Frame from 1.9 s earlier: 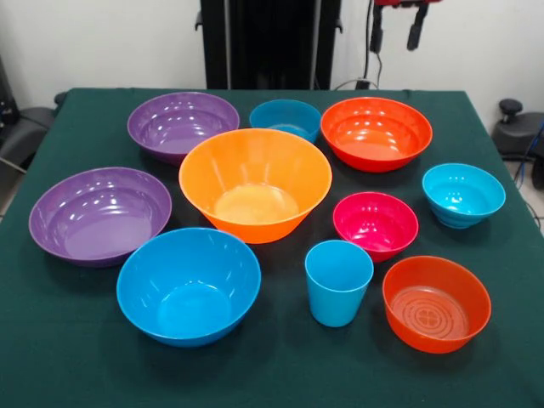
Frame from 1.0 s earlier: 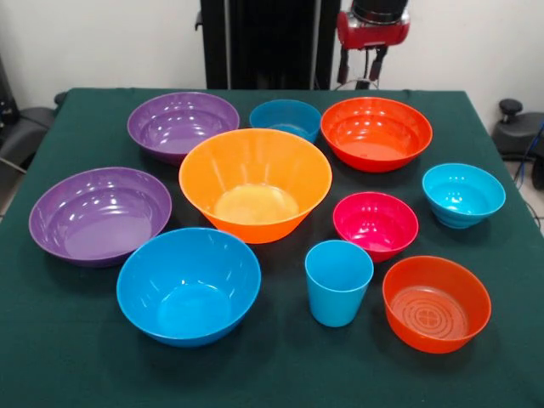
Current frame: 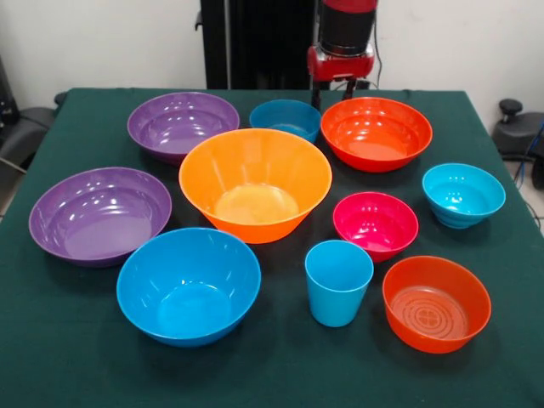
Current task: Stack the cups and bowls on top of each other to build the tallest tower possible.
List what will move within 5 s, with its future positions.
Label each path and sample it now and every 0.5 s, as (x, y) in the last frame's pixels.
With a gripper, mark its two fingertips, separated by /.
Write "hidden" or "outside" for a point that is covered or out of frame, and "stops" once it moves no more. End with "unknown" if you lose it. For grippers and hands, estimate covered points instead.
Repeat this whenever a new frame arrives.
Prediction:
wide red-orange bowl: (376, 133) (376, 133) (376, 133) (384, 141) (384, 141) (384, 141) (384, 141) (384, 141) (384, 141) (383, 140) (375, 140)
small translucent blue bowl: (286, 124) (285, 124) (279, 127) (275, 131) stops
gripper: (347, 109)/(325, 111) (343, 111)/(321, 113) (337, 112)/(314, 114) (341, 109)/(317, 111) (348, 107)/(322, 108) (344, 110)/(318, 111) (345, 115)/(319, 114) (349, 116)/(323, 114) (360, 120)/(335, 119) (364, 121)/(340, 120) (370, 121)/(346, 120)

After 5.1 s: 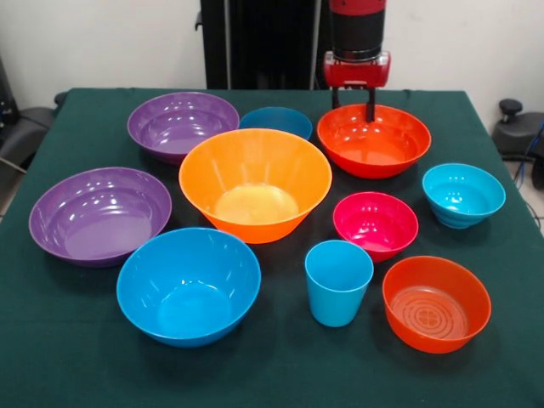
wide red-orange bowl: (374, 140) (388, 133) (399, 116) (407, 116) (408, 123) (401, 127) (404, 128) (440, 114) (439, 89) (396, 81) (358, 76)
gripper: (370, 121)/(346, 120) (376, 123)/(352, 123) (375, 126)/(351, 126) (368, 126)/(358, 126) (364, 119)/(360, 119) (357, 108)/(357, 108) (355, 106)/(355, 106) (385, 97)/(385, 97) (392, 69)/(392, 69) (351, 54)/(351, 54) (309, 50)/(309, 50)

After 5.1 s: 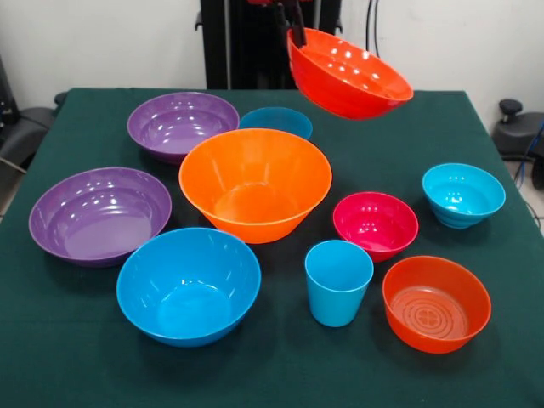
wide red-orange bowl: (347, 75) (335, 87) (315, 111) (293, 122) (277, 131) (264, 151) (245, 160) (247, 174) (253, 188) stops
gripper: (299, 47)/(299, 47) (280, 55)/(280, 55) (256, 93)/(256, 93) (233, 102)/(233, 102) (220, 113)/(220, 113) (209, 139)/(209, 139) (190, 148)/(190, 148) (192, 152)/(192, 152) (212, 145)/(183, 155) (214, 139)/(185, 149) (186, 139)/(155, 150)

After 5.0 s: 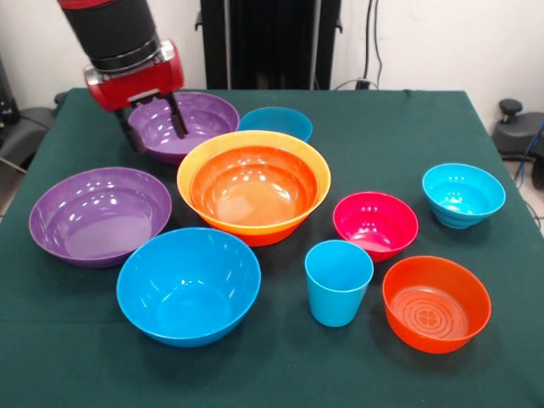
gripper: (183, 139)/(153, 150) (152, 137)/(122, 152) (177, 162)/(143, 178) (293, 186)/(262, 207) (376, 206)/(349, 226) (363, 220)/(336, 237) (343, 224)/(316, 239) (358, 229)/(333, 244) (378, 238)/(354, 254) (377, 244)/(353, 260) (381, 249)/(358, 266)

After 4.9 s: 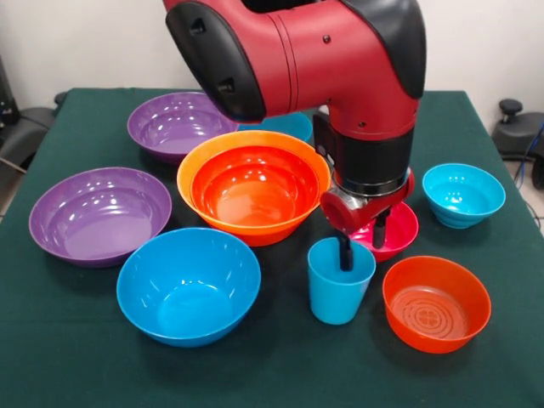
light blue cup: (340, 280) (345, 272) (346, 274) (339, 274) (335, 265) (340, 242) (339, 234) (329, 243) (325, 259) (323, 272) (326, 275)
small pink bowl: (376, 226) (376, 226) (393, 245) (388, 255) (387, 249) (395, 228) (393, 221) (379, 230) (372, 243) (372, 249) (373, 249)
orange bowl with patterned bottom: (436, 304) (436, 304) (446, 326) stops
gripper: (380, 249)/(357, 265) (382, 250)/(359, 266) (373, 259)/(366, 264) (367, 265)/(367, 265) (362, 260)/(362, 260) (371, 230)/(371, 230) (370, 224)/(370, 224) (358, 234)/(358, 234) (354, 251)/(354, 251) (375, 255)/(352, 270) (377, 255)/(354, 269)

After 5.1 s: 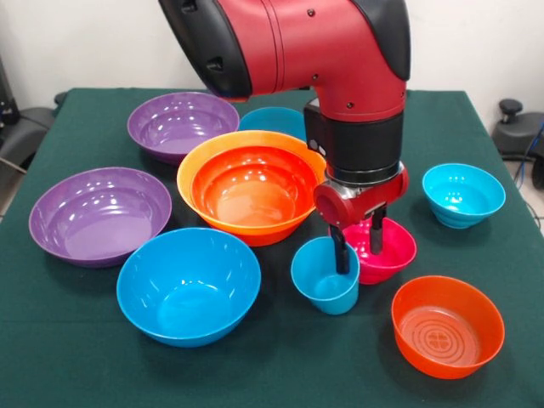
light blue cup: (326, 275) (327, 268) (334, 289) (338, 299) (337, 298) (337, 297) (334, 292) (324, 281) (329, 286) (327, 283) (320, 252)
small pink bowl: (374, 249) (375, 249) (373, 252) (373, 252) (373, 252) (373, 252) (376, 251) (383, 249) stops
gripper: (378, 254)/(354, 269) (382, 246)/(356, 261) (372, 241)/(345, 256) (361, 238)/(334, 252) (361, 237)/(334, 252) (361, 242)/(334, 256) (368, 250)/(341, 265) (369, 251)/(343, 266) (355, 261)/(353, 262) (350, 258)/(350, 258) (344, 230)/(344, 230)

